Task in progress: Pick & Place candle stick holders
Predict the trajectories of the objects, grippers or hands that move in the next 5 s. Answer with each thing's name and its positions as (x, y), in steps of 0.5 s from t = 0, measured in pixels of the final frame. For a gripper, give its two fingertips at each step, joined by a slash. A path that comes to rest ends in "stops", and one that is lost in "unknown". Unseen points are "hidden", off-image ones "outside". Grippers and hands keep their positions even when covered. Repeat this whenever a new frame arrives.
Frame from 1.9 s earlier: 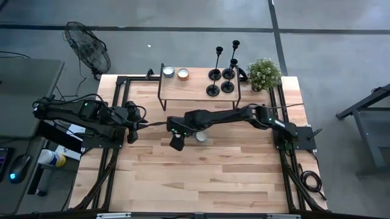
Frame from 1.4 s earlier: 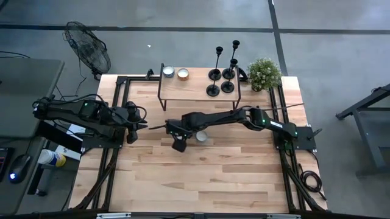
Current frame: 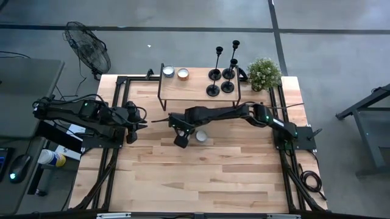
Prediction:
white candle in silver holder: (202, 136) (202, 136) (202, 136) (202, 136) (202, 136) (202, 136) (202, 136) (200, 138) (194, 142) (191, 144) (191, 145)
robot's left gripper: (147, 122)/(147, 126) (147, 122)/(147, 126) (146, 123)/(147, 126) (147, 122)/(147, 125) (149, 117)/(150, 120) (153, 118)/(155, 121) stops
robot's right gripper: (181, 140)/(186, 129) (191, 138)/(198, 126) (204, 141)/(207, 132) (221, 137)/(221, 136) (224, 137)/(224, 137) (219, 133)/(219, 133) (212, 135)/(212, 135) (207, 134)/(207, 134) (197, 137)/(197, 137) (188, 138)/(188, 138) (184, 135)/(184, 135)

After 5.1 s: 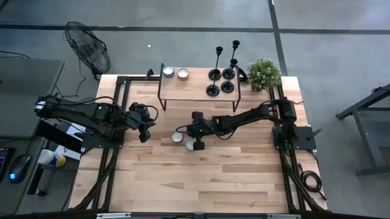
robot's left gripper: (155, 120)/(156, 123) (158, 126)/(159, 129) (161, 130)/(162, 132) (161, 127)/(163, 129) (161, 126)/(163, 128) (161, 126)/(163, 128) (161, 126)/(163, 127) (161, 126)/(163, 127) (161, 127)/(164, 128) (162, 128)/(164, 129) (168, 130)/(170, 131)
robot's right gripper: (186, 133)/(186, 133) (203, 129)/(203, 129) (210, 141)/(210, 141) (223, 134)/(223, 134) (235, 130)/(235, 130) (240, 130)/(240, 130) (242, 134)/(242, 134) (246, 135)/(246, 135) stops

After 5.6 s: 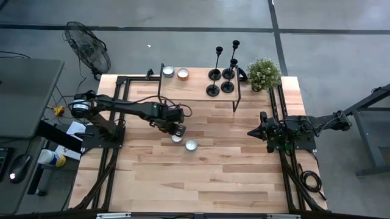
white candle in silver holder: (177, 137) (176, 137) (176, 137) (174, 137) (172, 135) (174, 120) (173, 98) (170, 89) stops
robot's left gripper: (172, 131)/(175, 132) (171, 133)/(173, 134) (171, 133)/(173, 134) (171, 134)/(171, 134) (168, 132)/(168, 132) (169, 116)/(169, 116) (168, 94)/(168, 94) (165, 84)/(165, 84) stops

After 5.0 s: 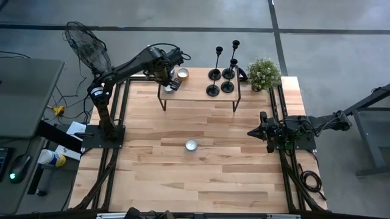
robot's left gripper: (164, 84)/(164, 84) (165, 84)/(165, 84) (164, 84)/(166, 85) (166, 77)/(170, 78) (171, 80)/(174, 82) (176, 96)/(179, 98) (176, 111)/(179, 114) (174, 128)/(177, 130) (181, 139)/(184, 141) (185, 139)/(188, 141) (185, 140)/(188, 142)

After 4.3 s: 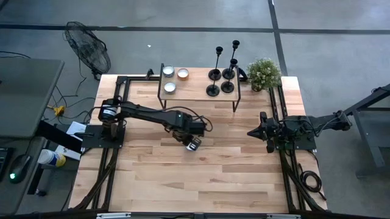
white candle in silver holder: (191, 145) (191, 145) (191, 145) (191, 145) (191, 145) (191, 145) (190, 147) (191, 136) (190, 115) (185, 102) (182, 91)
robot's left gripper: (183, 139)/(186, 142) (185, 140)/(188, 142) (185, 140)/(188, 142) (185, 140)/(188, 142) (184, 140)/(187, 143) (185, 142)/(186, 142) (185, 142)/(185, 142) (186, 130)/(186, 130) (187, 108)/(187, 108) (183, 96)/(183, 96) (179, 84)/(179, 84)

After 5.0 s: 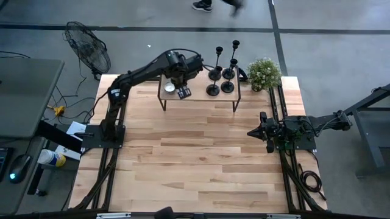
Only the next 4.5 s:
robot's left gripper: (179, 84)/(179, 84) (180, 80)/(180, 80) (179, 81)/(179, 81) (179, 80)/(179, 81) (180, 77)/(180, 78) (177, 69)/(178, 71) (180, 82)/(181, 84) (166, 105)/(166, 106) (160, 121)/(160, 122) (159, 122)/(159, 123)

